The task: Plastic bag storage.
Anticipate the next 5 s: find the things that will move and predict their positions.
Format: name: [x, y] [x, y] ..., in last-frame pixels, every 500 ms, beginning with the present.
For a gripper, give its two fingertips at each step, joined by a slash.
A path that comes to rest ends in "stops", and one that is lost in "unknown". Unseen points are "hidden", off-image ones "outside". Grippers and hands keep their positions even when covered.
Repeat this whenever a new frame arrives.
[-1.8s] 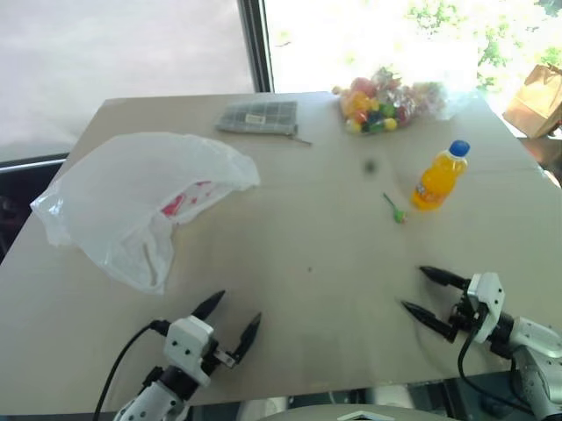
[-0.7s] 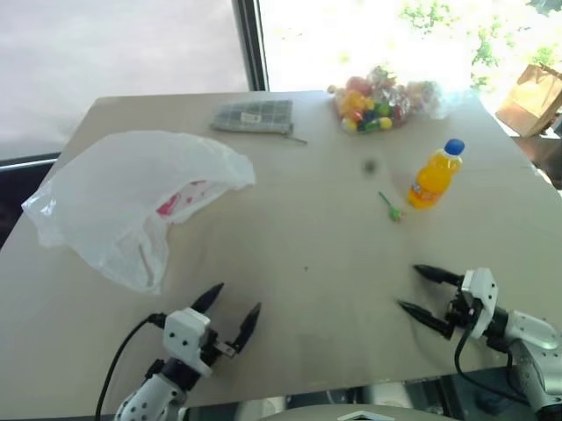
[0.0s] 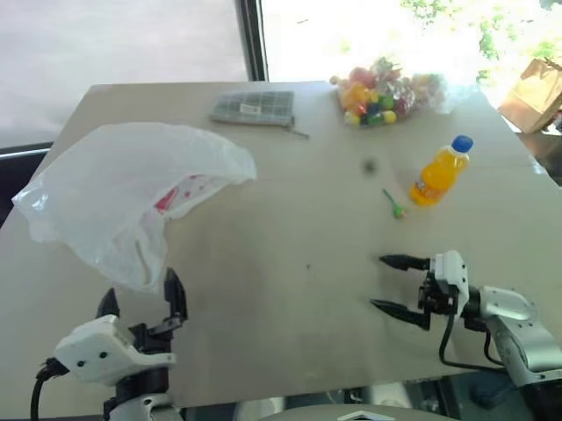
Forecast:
white plastic bag: [132, 195] [134, 191] [134, 191] [139, 188] [148, 182] [153, 185] [166, 191] [182, 193] [196, 184] [210, 175] [216, 171]
small green-stemmed flower: [395, 206] [395, 204] [395, 204] [395, 204] [395, 204] [381, 204] [320, 206] [259, 207] [263, 193] [267, 180] [264, 177]
orange soda bottle: [440, 173] [439, 172] [439, 172] [439, 172] [439, 172] [436, 170] [431, 168] [425, 165] stops
left gripper: [112, 288]/[169, 268] [97, 287]/[147, 261] [123, 273]/[144, 261] [149, 257]/[153, 253] [171, 241]/[175, 237] [194, 244]/[198, 241] [232, 247]/[236, 244] [253, 246]/[258, 244] [252, 236]/[256, 234] [250, 227]/[254, 224] [250, 221]/[254, 219]
right gripper: [370, 301]/[378, 258] [359, 291]/[367, 246] [354, 276]/[365, 233] [358, 251]/[376, 217] [374, 218]/[401, 200] [369, 211]/[385, 203] [317, 213]/[325, 203] [257, 216]/[263, 203] [260, 201]/[268, 190] [263, 187]/[272, 176] [265, 190]/[280, 174]

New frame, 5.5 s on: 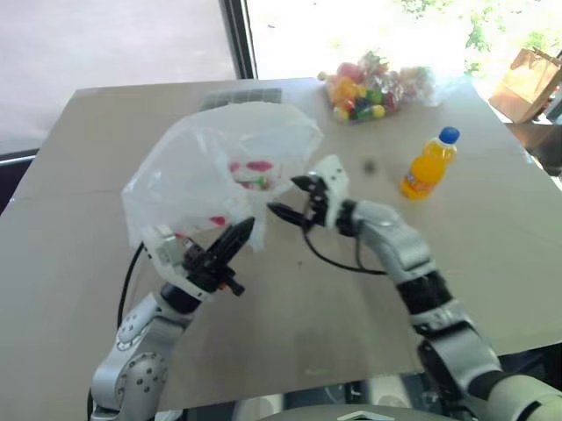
white plastic bag: [218, 171] [210, 169] [208, 168] [208, 168] [211, 168] [209, 166] [205, 170] [204, 173] [205, 173] [204, 176] [202, 178]
orange soda bottle: [429, 165] [425, 164] [425, 163] [416, 163] [330, 149] [266, 135] [251, 147] [245, 157] stops
left gripper: [251, 219]/[255, 217] [237, 213]/[240, 210] [235, 210]/[239, 208] [236, 210]/[240, 207] [244, 211]/[247, 209] [249, 213]/[252, 210] [249, 213]/[253, 210] [249, 212]/[252, 210] [249, 214]/[253, 211] [248, 226]/[251, 223] [245, 235]/[249, 232]
right gripper: [266, 204]/[291, 179] [372, 210]/[403, 193] [404, 188]/[439, 183] [388, 173]/[420, 173] [300, 165]/[327, 161] [239, 153]/[262, 145] [222, 172]/[246, 144] [247, 175]/[271, 143] [278, 156]/[297, 136] [278, 140]/[290, 128] [275, 134]/[281, 128]

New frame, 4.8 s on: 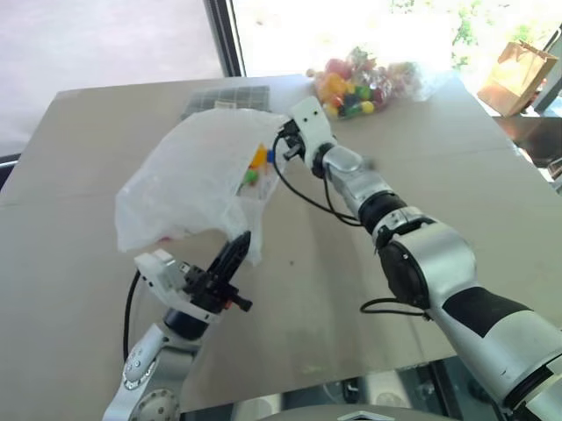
white plastic bag: [204, 178] [209, 171] [220, 159] [225, 156] [229, 157] [230, 158] [231, 158] [256, 143] [285, 110] [305, 82] [312, 96]
orange soda bottle: [246, 156] [246, 161] [245, 168] [238, 176] [239, 177] [240, 177] [240, 177] [250, 176] hidden hidden hidden
left gripper: [247, 233]/[250, 231] [232, 226]/[236, 223] [210, 211]/[214, 208] [208, 200]/[212, 198] [214, 199]/[217, 197] [215, 204]/[219, 202] [216, 202]/[220, 200] [192, 118]/[197, 117] [164, 37]/[170, 37] [154, 18]/[160, 18] [179, 121]/[189, 124]
right gripper: [278, 131]/[285, 124] [294, 115]/[299, 109] [325, 83]/[328, 78] [319, 124]/[337, 104] [315, 137]/[346, 116] [314, 123]/[347, 112] [316, 124]/[337, 120] [348, 120]/[355, 116] [402, 66]/[407, 63] [446, 20]/[452, 20] [432, 132]/[439, 125]

